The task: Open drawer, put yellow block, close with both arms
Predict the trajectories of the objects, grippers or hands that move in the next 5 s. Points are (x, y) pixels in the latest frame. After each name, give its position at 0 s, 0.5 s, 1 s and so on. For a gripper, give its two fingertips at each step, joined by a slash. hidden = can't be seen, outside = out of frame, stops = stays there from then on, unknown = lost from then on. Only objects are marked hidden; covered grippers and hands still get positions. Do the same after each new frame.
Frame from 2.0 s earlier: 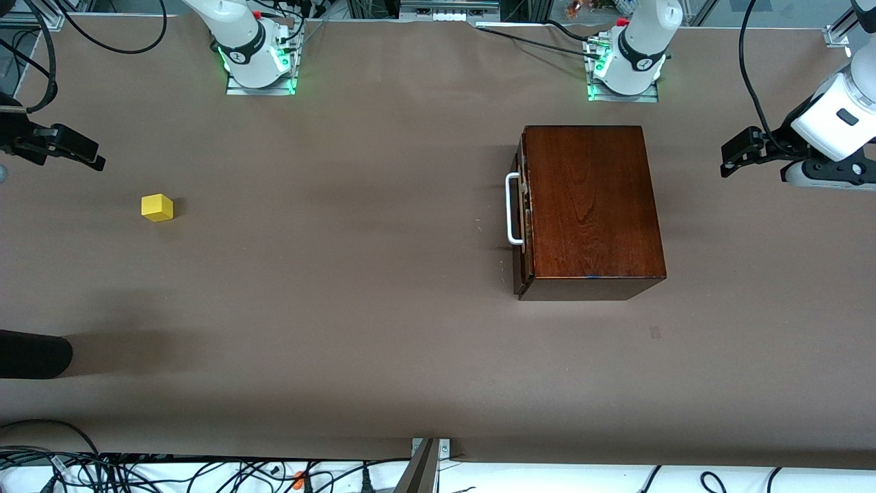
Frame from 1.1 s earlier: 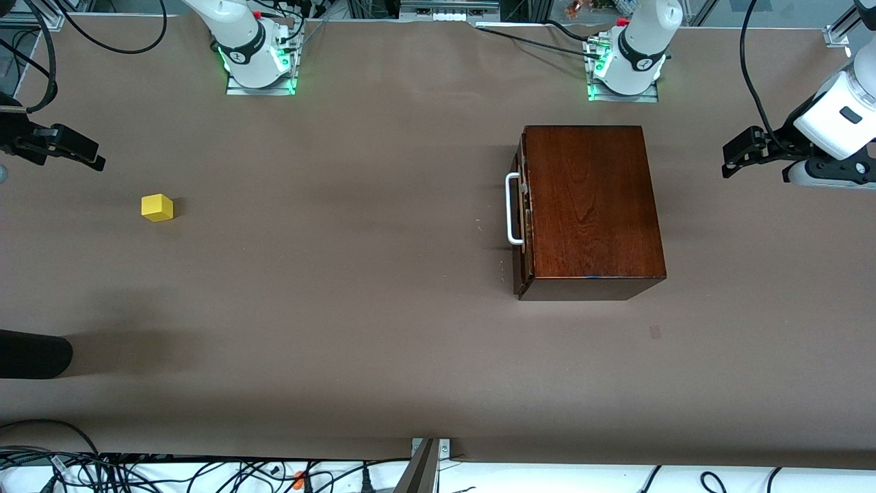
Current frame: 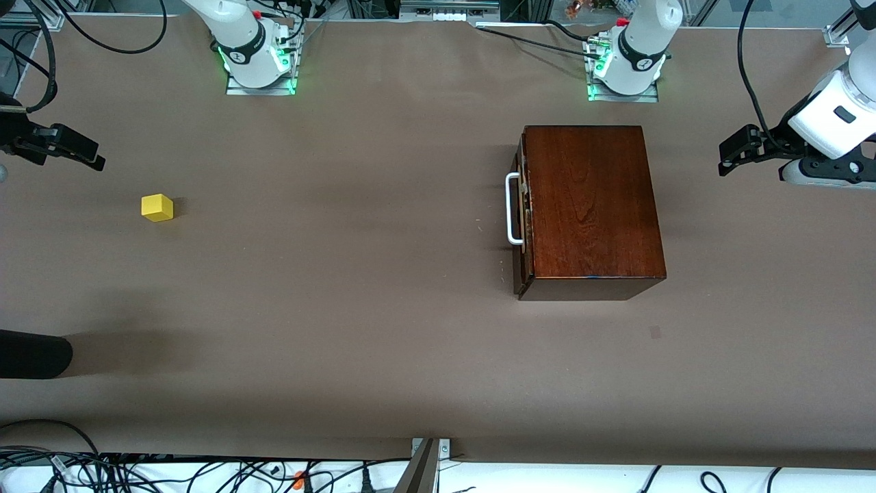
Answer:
wooden drawer with white handle: (569, 210) (569, 210) (569, 210) (569, 210) (569, 210) (569, 210) (569, 210) (567, 210) (564, 210) (554, 210) (533, 210)
robot's left gripper: (722, 170)/(779, 175) (707, 158)/(762, 163) (605, 168)/(654, 177) (523, 176)/(569, 180) (478, 182)/(520, 183) (484, 205)/(524, 205) (477, 205)/(516, 205) (475, 207)/(513, 207) (471, 211)/(509, 210) (458, 211)/(496, 211) (428, 210)/(466, 210)

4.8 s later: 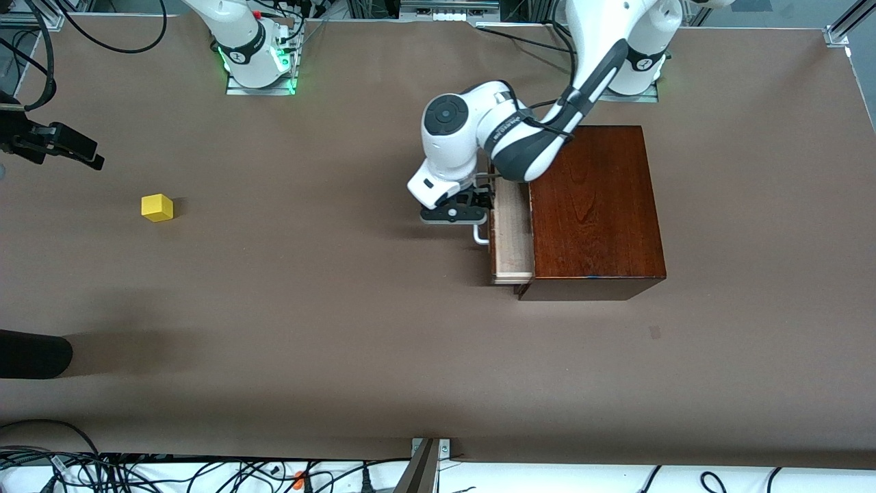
yellow block: (157, 207) (157, 207) (157, 207) (157, 207) (157, 207) (157, 207) (157, 207) (157, 207) (155, 209) (129, 210) (148, 202)
robot's left gripper: (439, 211)/(477, 211) (425, 210)/(463, 210) (431, 198)/(472, 196) (502, 191)/(550, 189) (627, 208)/(681, 217) (712, 189)/(772, 194) (739, 187)/(797, 187) (737, 172)/(796, 173) stops
robot's right gripper: (47, 159)/(99, 165) (47, 159)/(99, 165) (46, 159)/(98, 164) outside/(23, 137) (22, 148)/(68, 145) (93, 182)/(132, 179) (120, 201)/(156, 197) (136, 207)/(171, 204) (147, 213)/(176, 209) (131, 220)/(152, 217) (69, 205)/(94, 202)

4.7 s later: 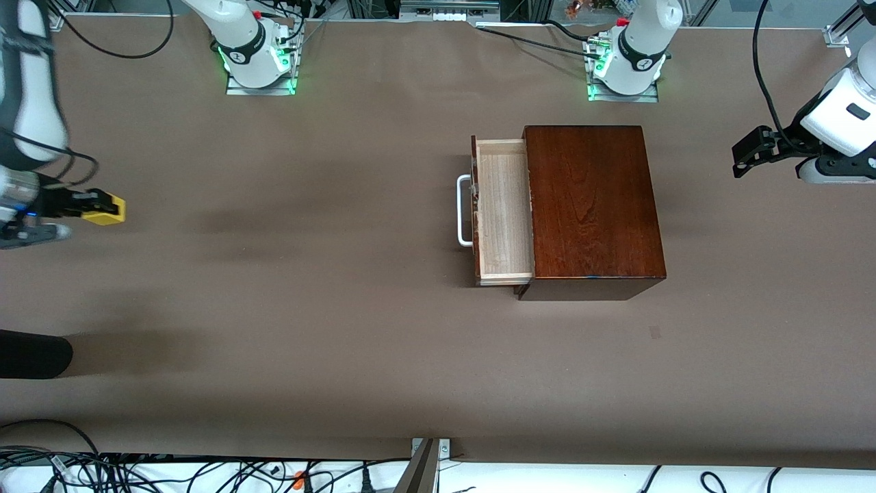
yellow block: (105, 208) (188, 196) (270, 185) (357, 174) (453, 171) (499, 181) (500, 196) (496, 203) stops
robot's left gripper: (737, 172)/(796, 173) (737, 172)/(796, 173) (737, 172)/(796, 173) (737, 172)/(796, 173) (737, 172)/(796, 172) (737, 172)/(796, 172) (737, 172)/(796, 172) (737, 172)/(796, 172) (737, 172)/(796, 172) (717, 165)/(772, 168) (627, 143)/(673, 165)
robot's right gripper: (97, 216)/(120, 212) (93, 198)/(120, 201) (221, 183)/(244, 198) (350, 169)/(365, 191) (448, 165)/(455, 189) (495, 174)/(498, 197) (498, 191)/(500, 213) (497, 189)/(499, 222) (453, 171)/(457, 216) (311, 167)/(339, 207) (142, 163)/(189, 182)

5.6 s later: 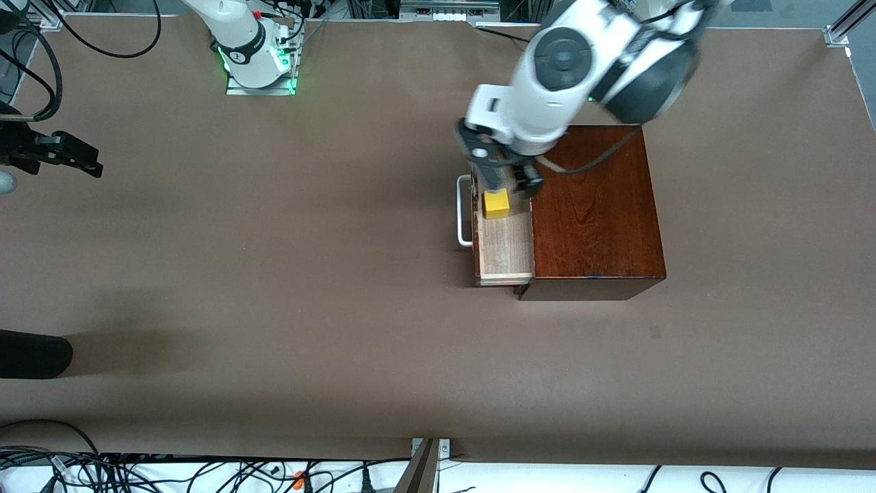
wooden drawer with white handle: (523, 210) (523, 210) (526, 210) (548, 210) (569, 210) stops
robot's left gripper: (496, 150)/(518, 189) (450, 179)/(450, 217) (453, 194)/(451, 230) (481, 193)/(480, 230) (505, 206)/(507, 244) (492, 194)/(497, 233) (532, 153)/(562, 188) (637, 148)/(685, 177) (714, 176)/(777, 191) (722, 192)/(779, 194) (725, 171)/(783, 172)

